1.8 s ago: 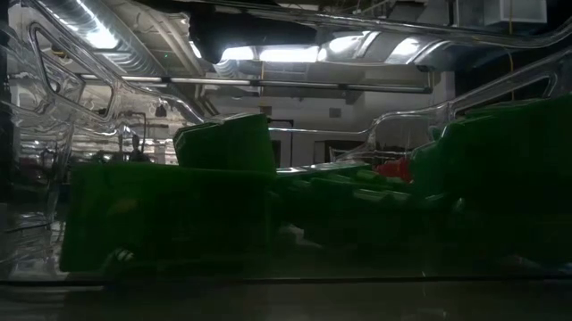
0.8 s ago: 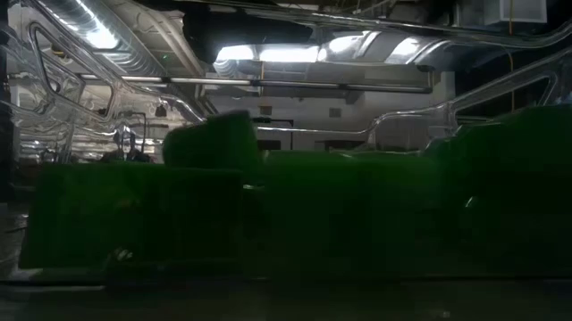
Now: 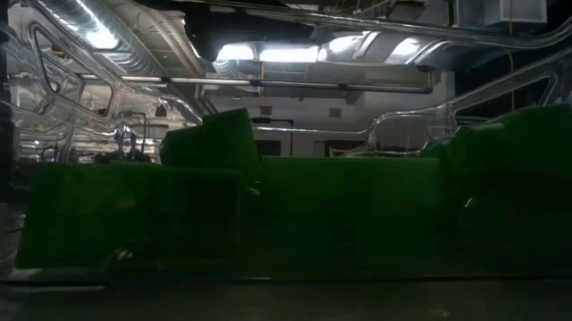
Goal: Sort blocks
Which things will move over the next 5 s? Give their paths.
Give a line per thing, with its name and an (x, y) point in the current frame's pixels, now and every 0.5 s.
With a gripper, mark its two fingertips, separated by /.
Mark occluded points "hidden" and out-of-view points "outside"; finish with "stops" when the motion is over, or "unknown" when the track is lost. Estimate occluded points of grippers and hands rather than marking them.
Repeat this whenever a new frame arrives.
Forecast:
green studded block: hidden hidden hidden hidden hidden hidden hidden (406, 20) (401, 20) (393, 19) (391, 21)
robot's left gripper: (312, 31)/outside (312, 31)/outside (311, 32)/outside (311, 32)/outside (311, 32)/outside (311, 31)/outside (311, 32)/outside (310, 32)/outside (309, 34)/outside (333, 1)/outside (335, 51)/(363, 11)
robot's right gripper: outside outside outside outside outside outside outside outside outside outside outside/(370, 0)

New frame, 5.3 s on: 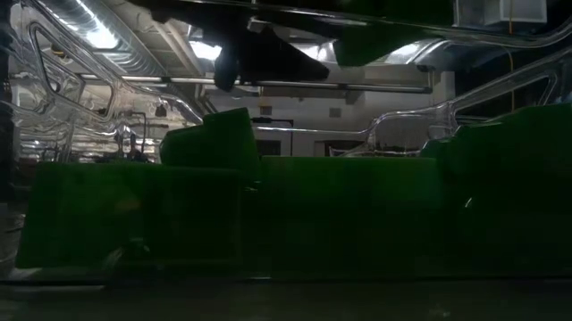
green studded block: (391, 23) (367, 78) (342, 132) stops
robot's left gripper: (327, 72)/(353, 38) (321, 33)/outside (310, 44)/(329, 4) (311, 37)/outside (311, 37)/outside (310, 39)/(328, 1) stops
robot's right gripper: outside/(366, 2) outside/(363, 12) outside outside outside outside stops

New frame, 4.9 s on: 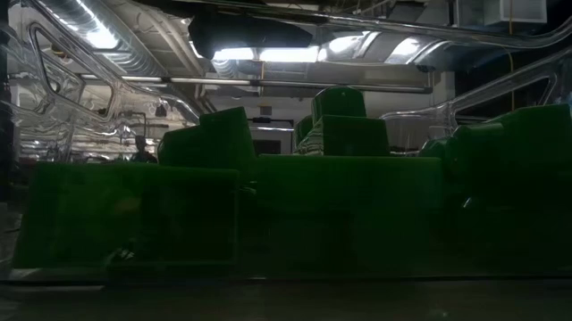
green studded block: (342, 132) (342, 132) (342, 132) (342, 132) (342, 132) (342, 132) (307, 128) stops
green studded block: hidden hidden hidden hidden hidden (422, 27) (375, 145) stops
robot's left gripper: (309, 39)/(326, 1) (309, 38)/(326, 1) (309, 38)/(326, 1) (310, 36)/outside (310, 38)/outside (285, 66)/(295, 44) (298, 83)/(313, 75) (295, 93)/(308, 91) stops
robot's right gripper: outside outside outside outside outside (380, 14)/(364, 18) (538, 49)/(460, 67) outside outside outside outside

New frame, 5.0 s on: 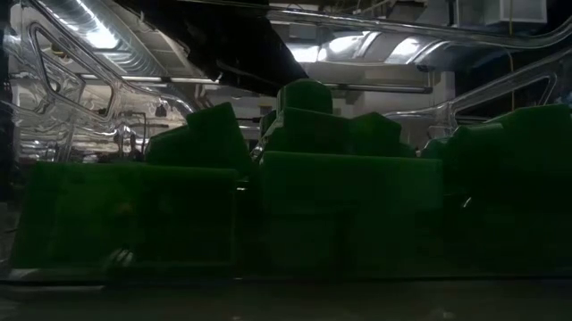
robot's left gripper: (295, 94)/(309, 91) (294, 94)/(309, 88) (272, 7)/outside outside outside outside outside outside (212, 41)/(217, 26) (289, 107)/(300, 105) (290, 175)/(296, 188)
robot's right gripper: outside outside outside outside outside outside outside outside (397, 18)/(375, 15) (476, 99)/(446, 86) (490, 149)/(459, 129)

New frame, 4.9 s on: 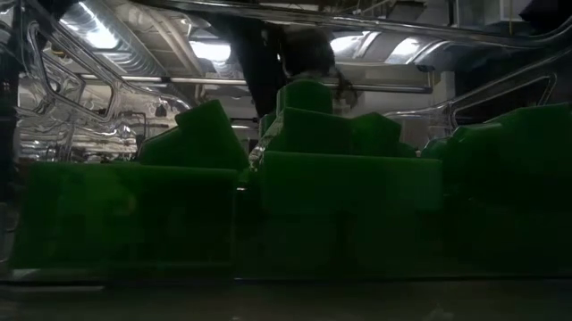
green studded block: (195, 146) (181, 144) stops
robot's left gripper: (292, 166)/(300, 176) (301, 172)/(306, 189) (295, 180)/(300, 196) (298, 188)/(299, 193) (303, 187)/(303, 188) (304, 129)/(304, 129) (238, 42)/(238, 42) outside outside outside (93, 61)/(97, 43)
robot's right gripper: (488, 140)/(457, 121) (488, 159)/(459, 135) (488, 162)/(460, 137) (487, 162)/(459, 137) (487, 162)/(459, 136) (486, 161)/(459, 135) (479, 155)/(455, 128) (483, 93)/(447, 75) (479, 89)/(444, 71) (479, 90)/(445, 72) (479, 93)/(445, 74)

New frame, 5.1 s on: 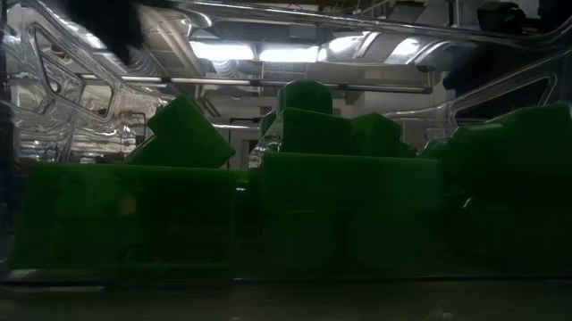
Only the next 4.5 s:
robot's left gripper: (135, 67)/(144, 53) (266, 89)/(281, 86) (310, 108)/(323, 114) (282, 159)/(296, 171) (280, 171)/(296, 182) (268, 186)/(281, 198) (244, 173)/(251, 190) (266, 177)/(280, 187) (255, 184)/(268, 196) (245, 180)/(254, 192)
robot's right gripper: (479, 98)/(445, 77) (482, 130)/(445, 101) (474, 131)/(443, 100) (467, 136)/(440, 104) (468, 137)/(440, 105) (467, 136)/(440, 104) stops

